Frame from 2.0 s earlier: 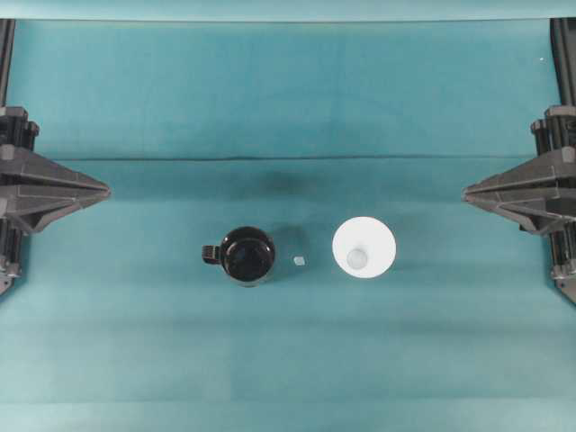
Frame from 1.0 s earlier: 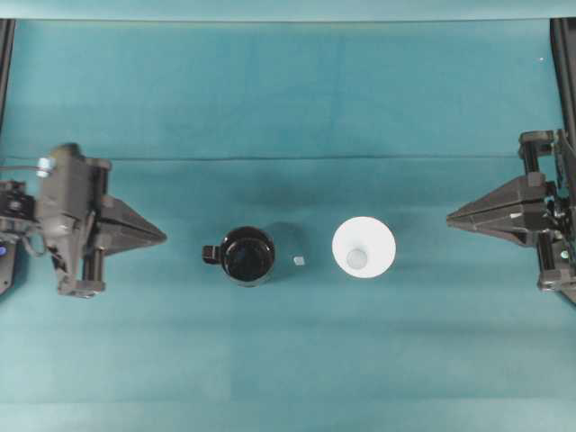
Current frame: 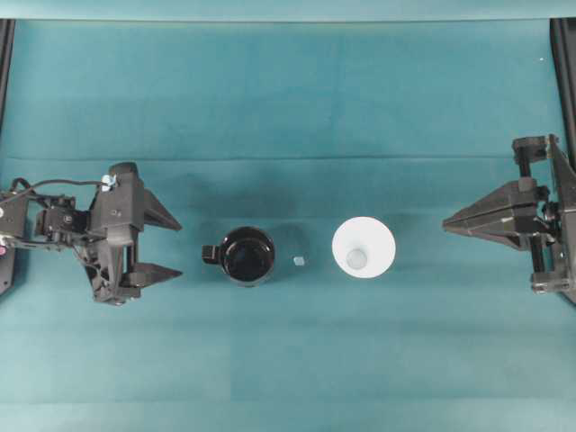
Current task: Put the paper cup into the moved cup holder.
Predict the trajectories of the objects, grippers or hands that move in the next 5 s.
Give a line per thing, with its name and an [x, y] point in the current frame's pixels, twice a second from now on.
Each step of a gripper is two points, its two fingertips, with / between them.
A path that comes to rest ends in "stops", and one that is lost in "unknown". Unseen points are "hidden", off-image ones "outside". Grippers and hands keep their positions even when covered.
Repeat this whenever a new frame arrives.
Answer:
black cup holder with handle: [245, 257] [245, 257] [245, 257] [258, 252] [271, 247] [289, 247] [294, 242] stops
left gripper: [181, 228]/[182, 274] [188, 228]/[189, 272] [219, 229]/[220, 274] [232, 234]/[233, 264] [244, 239]/[245, 255] [261, 242]/[261, 253] [267, 237]/[267, 249] [268, 237]/[268, 249] [268, 239]/[269, 257] [261, 231]/[261, 273] [238, 223]/[238, 267]
right gripper: [443, 222]/[443, 228] [443, 223]/[443, 229] [443, 223]/[443, 229] [443, 223]/[443, 229] [443, 223]/[443, 229] [443, 223]/[443, 229] [443, 223]/[443, 229] [443, 223]/[443, 229] [443, 223]/[443, 229] [441, 223]/[441, 228] [428, 219]/[428, 223]

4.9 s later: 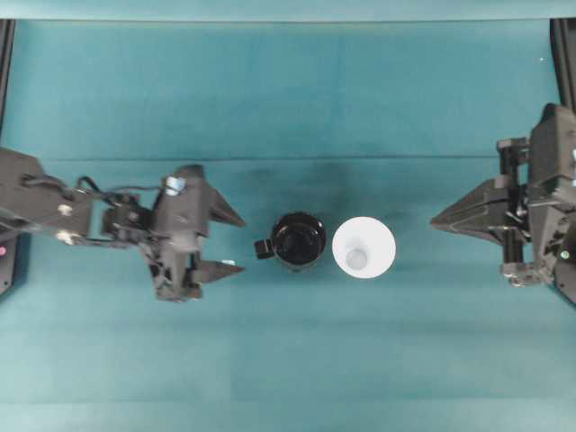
white paper cup: [364, 247] [364, 247] [364, 247] [364, 247] [364, 247] [345, 234] [327, 221] [308, 208] [302, 220] [296, 232] [295, 238]
left gripper: [245, 224]/[245, 268] [208, 218]/[208, 264] [185, 215]/[184, 261] [180, 214]/[178, 260] [175, 213]/[173, 260] stops
right gripper: [431, 220]/[431, 224] [415, 216]/[415, 221] [398, 216]/[397, 224] [381, 222]/[376, 236] [364, 228]/[356, 247] [347, 216]/[338, 237] [330, 204]/[320, 226] [312, 192]/[303, 215] [304, 203]/[294, 228] [295, 215]/[285, 240] [295, 220]/[285, 246]

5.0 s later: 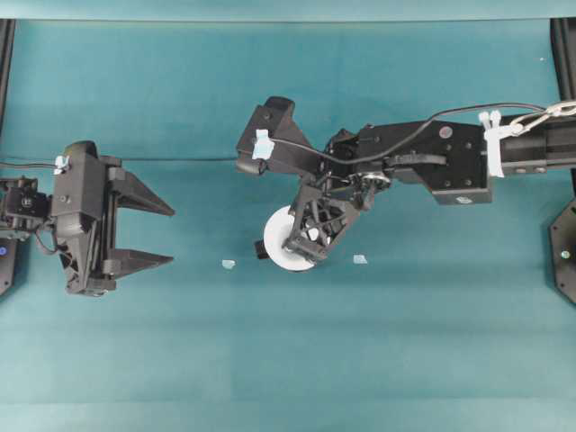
right gripper: [295, 220]/[285, 246] [294, 208]/[282, 245] [296, 204]/[283, 241] [306, 191]/[292, 228] [329, 183]/[315, 222] [343, 181]/[329, 220] stops

